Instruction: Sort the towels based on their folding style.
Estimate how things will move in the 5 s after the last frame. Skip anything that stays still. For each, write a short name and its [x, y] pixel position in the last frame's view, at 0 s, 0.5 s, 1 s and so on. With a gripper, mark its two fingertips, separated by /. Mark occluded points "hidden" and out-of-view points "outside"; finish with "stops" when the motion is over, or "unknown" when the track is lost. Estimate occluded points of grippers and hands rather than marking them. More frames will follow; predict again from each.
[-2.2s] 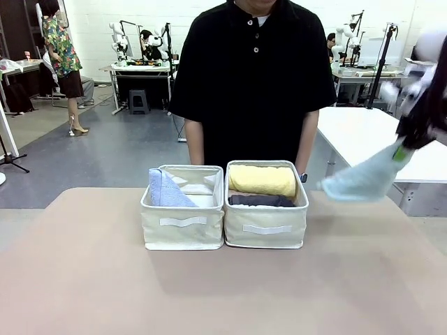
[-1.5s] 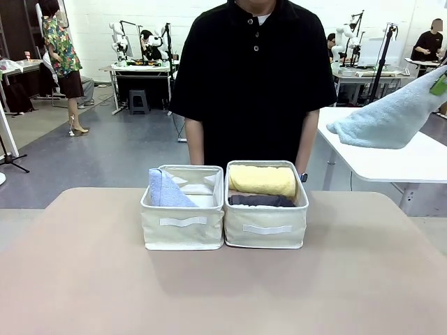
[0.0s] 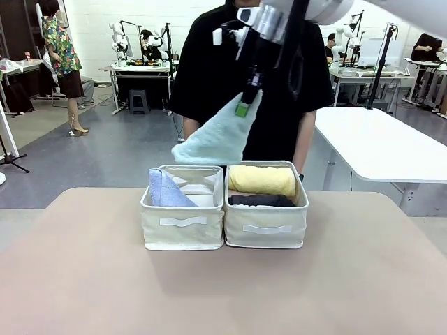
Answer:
mint triangle-folded towel: [220, 137] [209, 135] [202, 136] [198, 143] [198, 155] [198, 167] [198, 177] [199, 185] [201, 189] stops
robot's right gripper: [242, 112]/[242, 115] [222, 111]/[221, 113] [223, 111]/[222, 113] [211, 119]/[209, 122] [206, 123]/[204, 126] [212, 137]/[210, 139] [208, 158]/[206, 161] [205, 176]/[203, 178] [204, 182]/[203, 185] [206, 178]/[202, 187] [202, 176]/[199, 184]

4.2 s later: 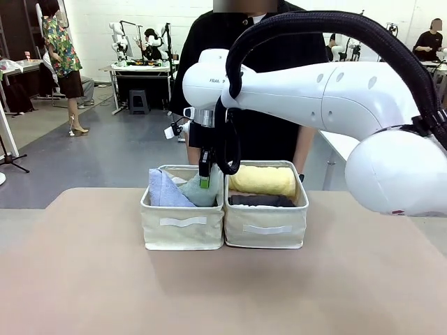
robot's right gripper: [205, 184]/[203, 186] [205, 174]/[200, 186] [203, 173]/[199, 184] [204, 170]/[199, 183] [254, 113]/[247, 125] [365, 145]/[361, 159] [359, 163]/[353, 178] [365, 158]/[360, 174] [437, 98]/outside outside outside

